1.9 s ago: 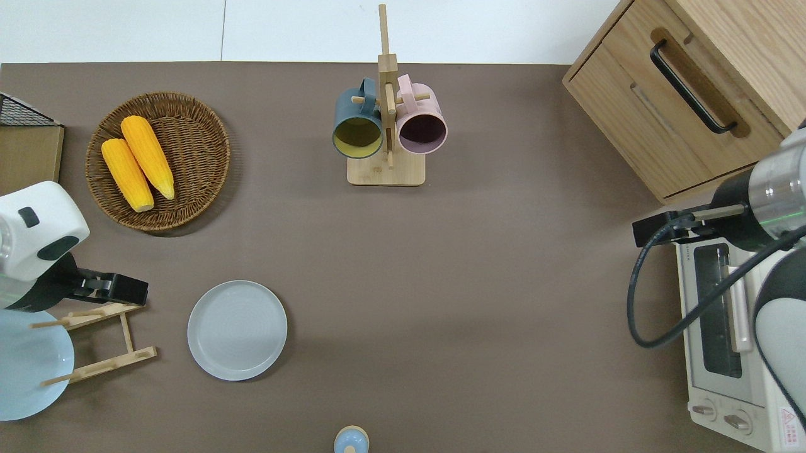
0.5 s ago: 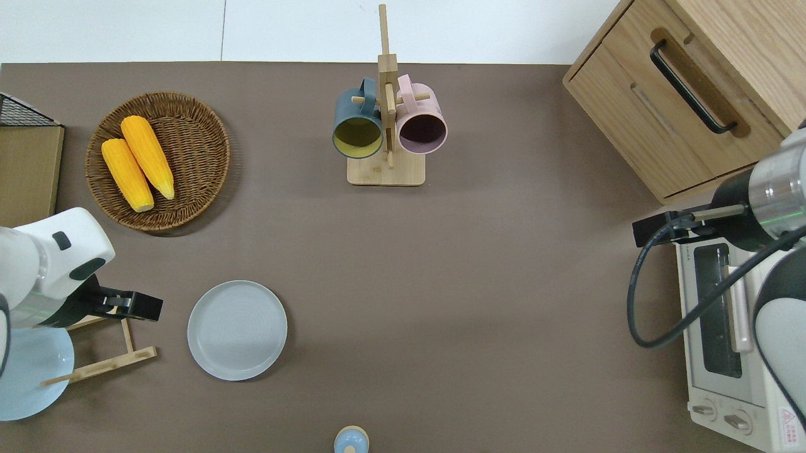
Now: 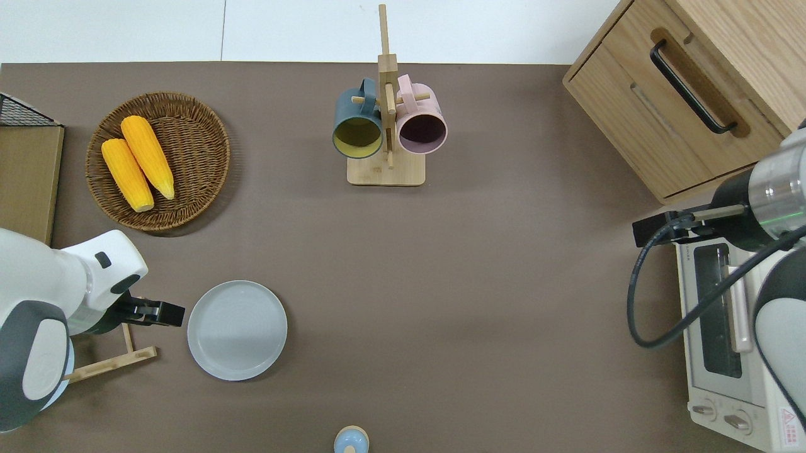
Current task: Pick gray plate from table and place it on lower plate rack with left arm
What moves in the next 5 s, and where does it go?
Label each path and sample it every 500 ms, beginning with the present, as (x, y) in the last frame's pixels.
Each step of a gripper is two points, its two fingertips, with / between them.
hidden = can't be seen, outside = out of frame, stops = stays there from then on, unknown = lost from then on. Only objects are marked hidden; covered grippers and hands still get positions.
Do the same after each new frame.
gray plate: (237, 330) (237, 330) (237, 330) (237, 330) (237, 330) (238, 329) (240, 330) (237, 331) (229, 333) (204, 338) (164, 345)
robot's left gripper: (177, 320)/(121, 315) (193, 324)/(142, 320) (212, 330)/(165, 326) (221, 328)/(177, 324) (214, 325)/(187, 322) (203, 325)/(203, 325) (204, 325)/(204, 325) (200, 327)/(200, 327) (190, 328)/(190, 328) (168, 335)/(168, 335) (110, 346)/(110, 346)

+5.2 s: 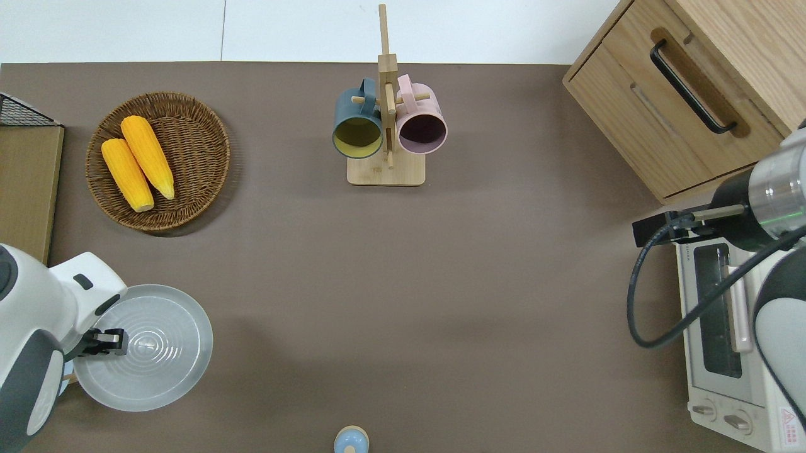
gray plate: (144, 347) (101, 360) (74, 374) hidden hidden hidden hidden hidden (81, 346) stops
robot's left gripper: (87, 352)/(87, 352) (32, 373)/(32, 373) (2, 396)/(2, 396) outside outside outside outside outside (14, 374)/(14, 374) (23, 371)/(23, 371) (27, 368)/(27, 368)

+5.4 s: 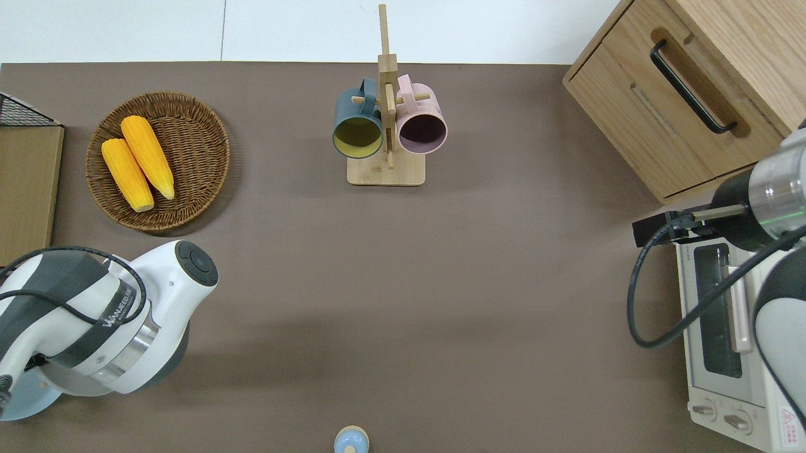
robot's left gripper: (21, 368)/(21, 368) (15, 368)/(15, 368) (19, 367)/(19, 367) (28, 364)/(28, 364) (33, 363)/(32, 363) (48, 357)/(19, 367) (68, 350)/(10, 369) (78, 343)/(19, 363) (107, 321)/(40, 343) (168, 301)/(100, 322) (190, 277)/(122, 284)

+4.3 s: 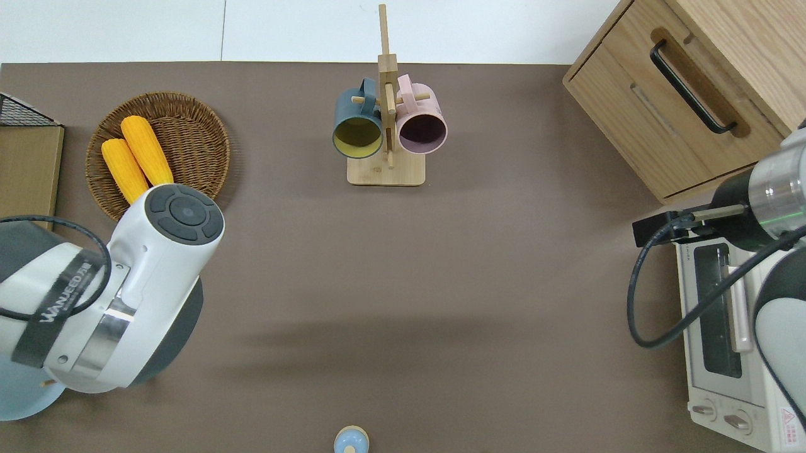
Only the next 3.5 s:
robot's left gripper: (138, 312)/(70, 334) (203, 289)/(136, 302) (184, 270)/(116, 274) (160, 262)/(90, 266) (144, 276)/(75, 264) (133, 272)/(64, 260) (123, 262)/(52, 254) (125, 262)/(55, 254)

